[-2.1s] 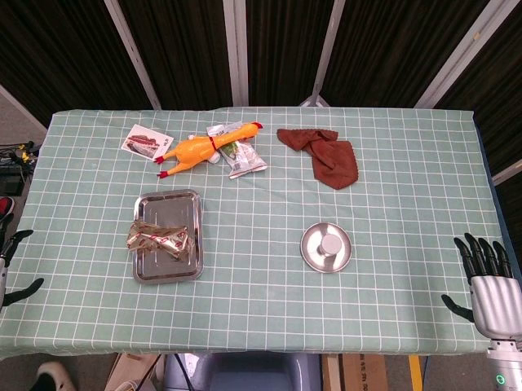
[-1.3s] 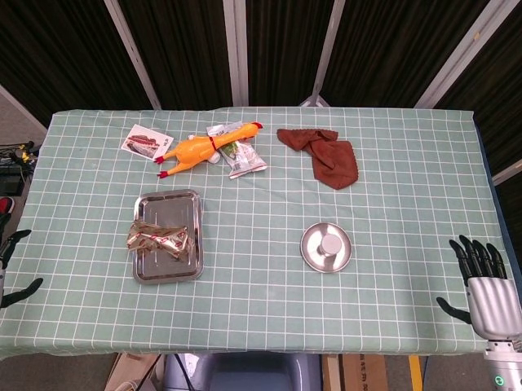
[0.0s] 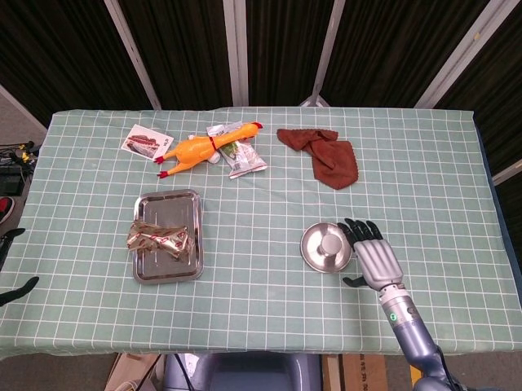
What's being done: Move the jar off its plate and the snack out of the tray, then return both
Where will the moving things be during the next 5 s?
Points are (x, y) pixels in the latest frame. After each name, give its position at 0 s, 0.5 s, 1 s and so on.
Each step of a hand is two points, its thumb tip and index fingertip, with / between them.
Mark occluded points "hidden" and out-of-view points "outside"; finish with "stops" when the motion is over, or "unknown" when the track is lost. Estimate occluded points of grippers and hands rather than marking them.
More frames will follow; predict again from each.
small white jar: (330, 245) (330, 245) (330, 245) (330, 245) (329, 245) (326, 245) (308, 241) (274, 241) (261, 247) (258, 261) (257, 261)
left robot hand: (38, 278)/(24, 230) (35, 276)/(21, 228) (34, 275)/(19, 227) (33, 275)/(17, 226) (33, 274)/(17, 226) (32, 274)/(15, 226) (31, 273)/(13, 226) (28, 273)/(11, 225) (27, 272)/(10, 224) (26, 271)/(9, 224) (31, 272)/(15, 224)
right robot hand: (343, 279)/(338, 223) (334, 271)/(328, 224) (325, 265)/(321, 222) (325, 257)/(323, 222) (325, 257)/(323, 229) (320, 257)/(319, 233) (303, 253)/(301, 230) (268, 253)/(265, 230) (256, 260)/(252, 237) (254, 273)/(249, 251) (270, 274)/(256, 236)

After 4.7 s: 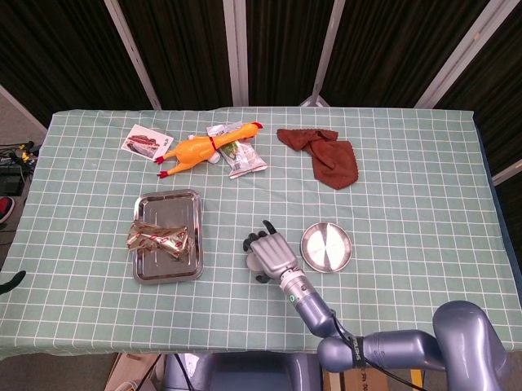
gold foil snack packet: (158, 239) (158, 239) (158, 239) (158, 239) (158, 239) (160, 238) (162, 234) (169, 223) (197, 209) (229, 203) (234, 209)
left robot hand: (24, 271)/(7, 224) (36, 273)/(20, 225) (69, 271)/(64, 223) (111, 253)/(120, 207) (123, 252)/(132, 209) (135, 253)/(147, 218) (145, 250)/(157, 221) (153, 238)/(163, 213) (178, 224)/(189, 198) (210, 215)/(222, 191) (220, 221)/(231, 196)
right robot hand: (257, 278)/(245, 248) (278, 271)/(263, 227) (400, 262)/(400, 214) (441, 294)/(454, 244) (447, 290)/(462, 241) (447, 288)/(464, 240) (447, 286)/(466, 239) (448, 285)/(467, 239) (452, 283)/(472, 239) (456, 282)/(477, 237) (456, 282)/(477, 237)

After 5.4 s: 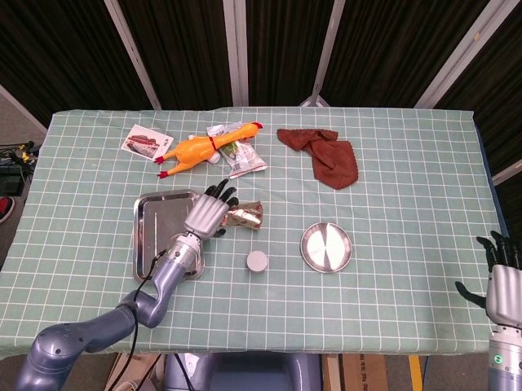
small white jar: (257, 261) (257, 261) (257, 261) (257, 261) (257, 261) (257, 261) (257, 261) (258, 261) (265, 249) (304, 232) (336, 242)
left robot hand: (225, 231)/(238, 200) (213, 220)/(224, 185) (123, 233)/(126, 192) (78, 251)/(75, 210) (67, 252)/(59, 212) (64, 251)/(54, 211) (63, 251)/(53, 211) (63, 250)/(53, 212) (61, 250)/(50, 211) (64, 251)/(54, 212) (66, 251)/(57, 212)
right robot hand: (457, 283)/(477, 237) (445, 287)/(463, 242) (400, 287)/(404, 239) (320, 287)/(309, 241) (263, 292)/(248, 249) (256, 283)/(244, 246) (256, 278)/(248, 247) (255, 275)/(251, 249) (262, 262)/(259, 237) (300, 245)/(300, 219) (333, 253)/(334, 229)

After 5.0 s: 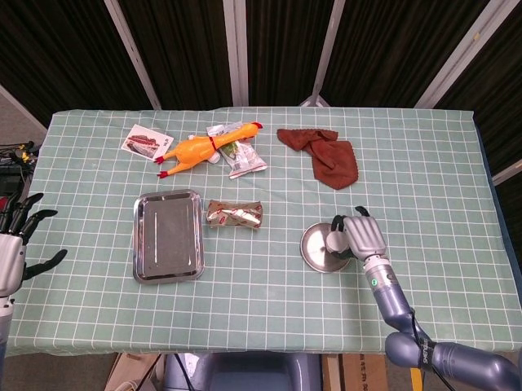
gold foil snack packet: (234, 214) (234, 214) (234, 214) (234, 214) (234, 214) (236, 213) (239, 211) (224, 206) (140, 210) (133, 231) (154, 244)
left robot hand: (66, 251)/(57, 212) (67, 251)/(59, 212) (77, 248)/(71, 208) (126, 234)/(128, 193) (194, 230)/(203, 191) (222, 229)/(231, 198) (231, 222)/(238, 200) (214, 216)/(222, 194) (128, 222)/(137, 200) (122, 238)/(131, 219) (143, 249)/(153, 227)
right robot hand: (333, 253)/(334, 229) (338, 260)/(332, 219) (391, 262)/(398, 216) (433, 278)/(448, 231) (442, 286)/(457, 240) (443, 285)/(459, 239) (442, 285)/(460, 240) (442, 285)/(460, 241) (436, 287)/(454, 243) stops

